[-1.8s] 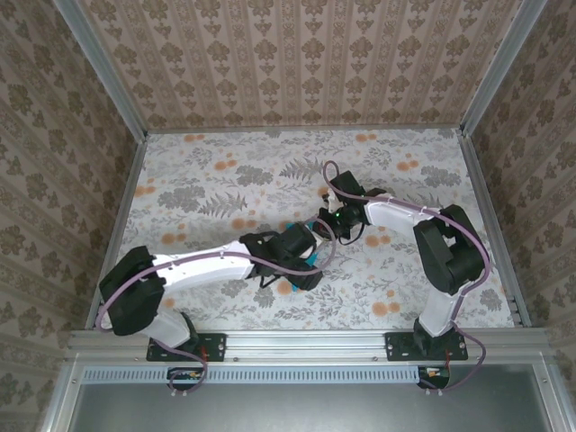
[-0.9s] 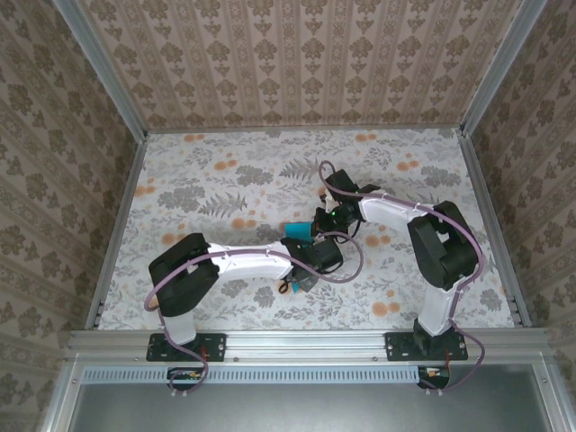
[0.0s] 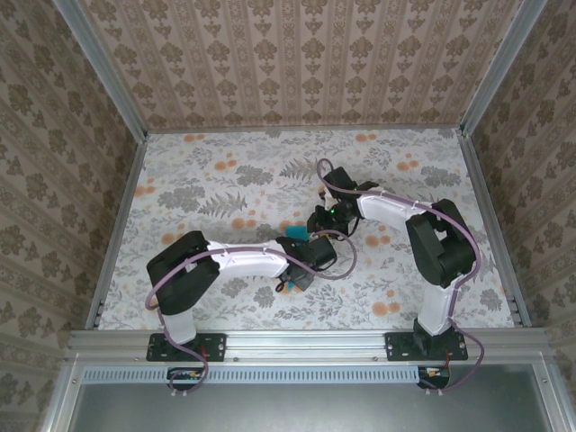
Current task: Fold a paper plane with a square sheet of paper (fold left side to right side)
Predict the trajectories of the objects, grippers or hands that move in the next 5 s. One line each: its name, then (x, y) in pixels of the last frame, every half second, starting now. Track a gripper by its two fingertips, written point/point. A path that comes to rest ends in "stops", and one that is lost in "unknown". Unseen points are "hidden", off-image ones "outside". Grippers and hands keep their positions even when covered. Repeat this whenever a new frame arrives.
robot's right gripper: (310, 233)/(318, 235) (316, 221)/(329, 227) (315, 226)/(325, 233) (318, 231)/(318, 231) (317, 231)/(317, 231) (317, 230)/(317, 230) (316, 230)/(317, 230) (316, 225)/(322, 228) (317, 230)/(321, 233) stops

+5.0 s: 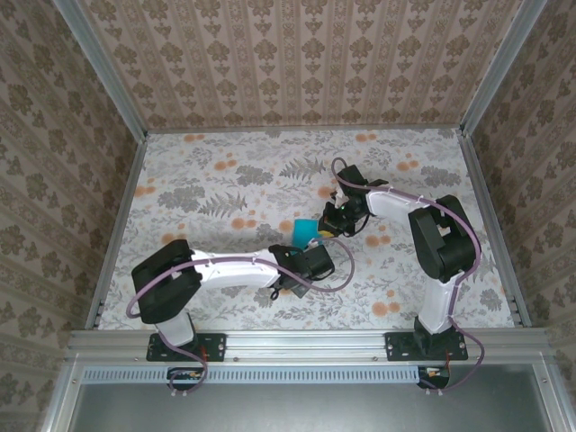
teal paper sheet: (304, 243) (304, 243) (303, 242) (303, 241) (303, 241) (302, 240) (302, 240) (302, 240) (303, 238) (305, 235) (307, 231)
robot's left gripper: (294, 271)/(299, 277) (289, 273)/(295, 279) (288, 273)/(293, 278) (289, 275)/(292, 278) (290, 276)/(291, 276) (297, 265)/(304, 271) (293, 261)/(305, 272) (298, 260)/(304, 266) (299, 260)/(301, 262) (301, 255)/(303, 255) (307, 251)/(308, 251)
robot's right gripper: (319, 233)/(319, 233) (319, 233)/(319, 233) (318, 232)/(318, 232) (318, 231)/(318, 231) (318, 232)/(318, 232) (318, 232)/(318, 232) (318, 232)/(318, 232) (318, 232)/(318, 232) (316, 228)/(323, 231) (337, 214)/(355, 222) (334, 228)/(350, 235)

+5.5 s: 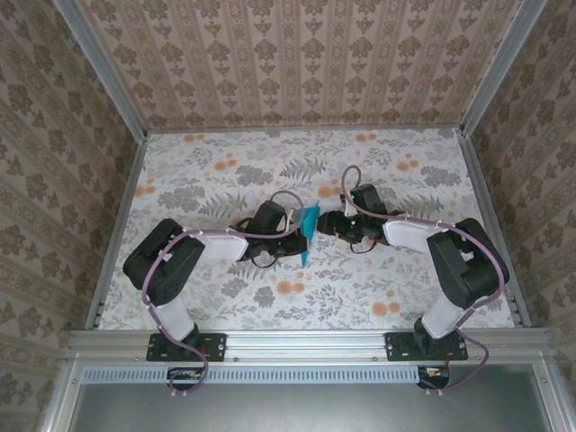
robot's left gripper: (306, 247)/(306, 247) (305, 245)/(305, 245) (305, 245)/(306, 245) (302, 246)/(306, 244) (290, 233)/(298, 229) (296, 233)/(302, 229) (298, 226)/(298, 226) stops
robot's right gripper: (317, 228)/(332, 233) (309, 225)/(321, 230) (306, 223)/(317, 228) (307, 223)/(318, 229) (307, 223)/(318, 229) (307, 223)/(318, 229) (305, 221)/(319, 228) (304, 208)/(319, 217) stops

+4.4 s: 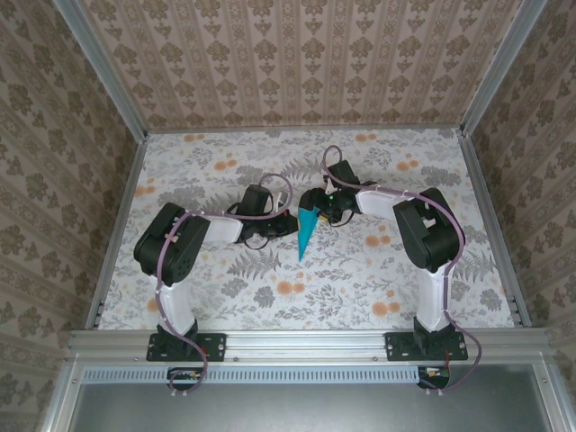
robot's left gripper: (299, 227)/(299, 227) (300, 226)/(300, 226) (300, 229)/(300, 229) (300, 229)/(300, 229) (299, 229)/(300, 229) (299, 229)/(299, 229) (292, 222)/(299, 221) (307, 237)/(312, 235) (307, 241)/(311, 240) (304, 245)/(308, 244) (304, 249)/(307, 248)
robot's right gripper: (301, 207)/(317, 216) (301, 208)/(317, 216) (301, 207)/(317, 215) (308, 200)/(314, 203) (309, 216)/(310, 216) (311, 219)/(311, 219) stops

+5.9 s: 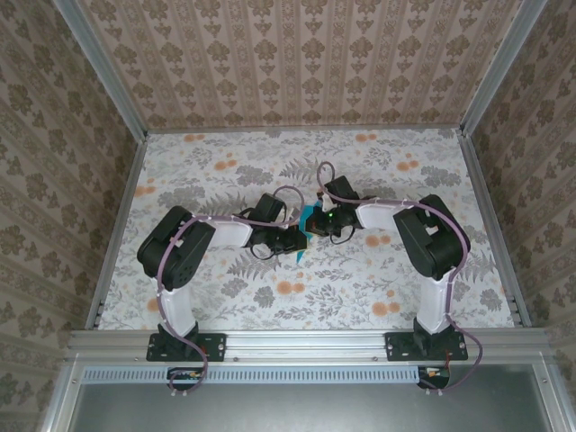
robot's left gripper: (305, 249)/(307, 248) (304, 248)/(306, 248) (304, 248)/(306, 248) (304, 248)/(306, 248) (304, 248)/(306, 247) (301, 246)/(306, 244) (292, 255)/(298, 254) (295, 254)/(303, 256) (294, 261)/(300, 262) stops
robot's right gripper: (306, 230)/(306, 230) (309, 227)/(309, 227) (318, 214)/(318, 214) (331, 197)/(331, 198) (311, 213)/(311, 213) (309, 227)/(309, 227) stops

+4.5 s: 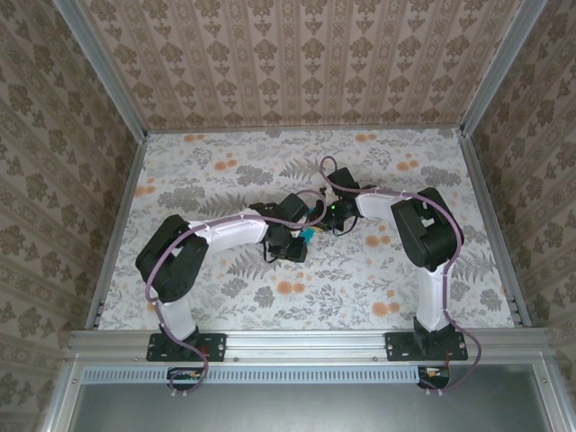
robot's left gripper: (294, 258)/(300, 259) (295, 259)/(300, 260) (295, 259)/(299, 260) (296, 261)/(298, 261) (298, 262)/(299, 262) (297, 262)/(298, 262) (300, 256)/(302, 255) (304, 259)/(306, 258) (301, 260)/(303, 260) (295, 264)/(297, 264) (284, 262)/(287, 262)

